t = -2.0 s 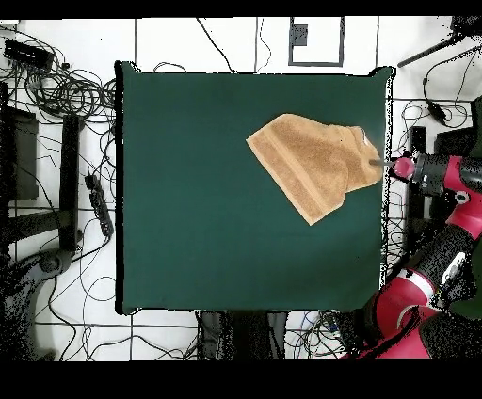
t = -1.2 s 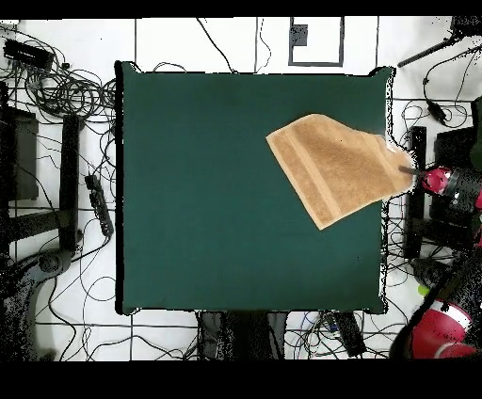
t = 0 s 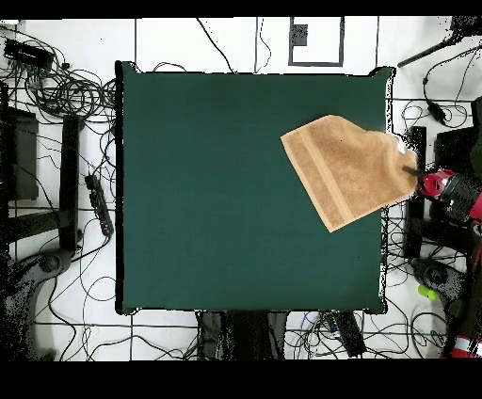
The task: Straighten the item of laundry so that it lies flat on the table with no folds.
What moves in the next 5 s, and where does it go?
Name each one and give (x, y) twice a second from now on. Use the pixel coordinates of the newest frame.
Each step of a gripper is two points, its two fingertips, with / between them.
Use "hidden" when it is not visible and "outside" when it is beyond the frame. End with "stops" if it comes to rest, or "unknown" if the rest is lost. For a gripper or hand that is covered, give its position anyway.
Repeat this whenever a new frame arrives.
gripper: (406, 166)/(406, 166) (402, 167)/(402, 167) (397, 168)/(397, 168) (386, 167)/(386, 167) (377, 169)/(383, 168) (380, 168)/(386, 167) (389, 167)/(394, 166) (399, 169)/(403, 168) (406, 168)/(411, 168) (425, 168)/(430, 167) (436, 172)/(439, 171)

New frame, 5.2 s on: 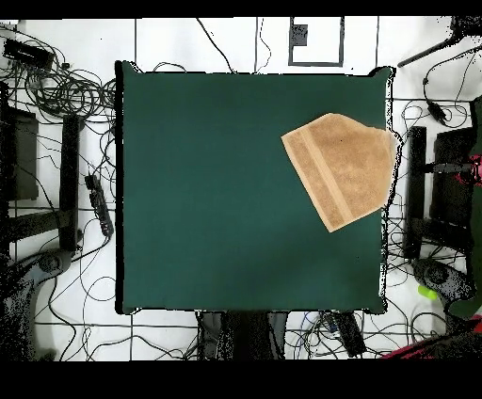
gripper: (437, 168)/(440, 167) (419, 137)/(425, 141) (401, 82)/(411, 88) (401, 70)/(412, 77) (372, 85)/(385, 90) (340, 89)/(353, 93) (347, 82)/(360, 87) (345, 84)/(358, 90) (338, 78)/(352, 85) (346, 67)/(361, 75) (370, 82)/(383, 92)

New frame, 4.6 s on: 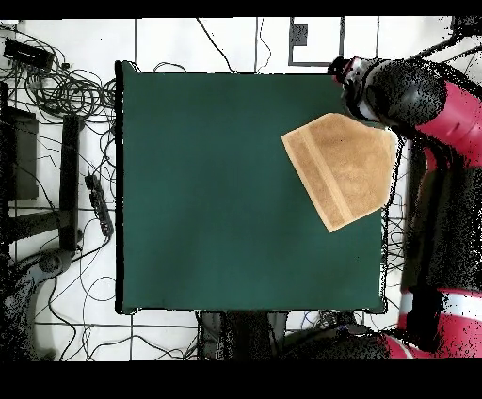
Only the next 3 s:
gripper: (361, 74)/(376, 83) (368, 106)/(380, 116) (342, 118)/(355, 128) (310, 110)/(324, 118) (317, 97)/(330, 105) (321, 106)/(333, 115) (304, 105)/(317, 113)

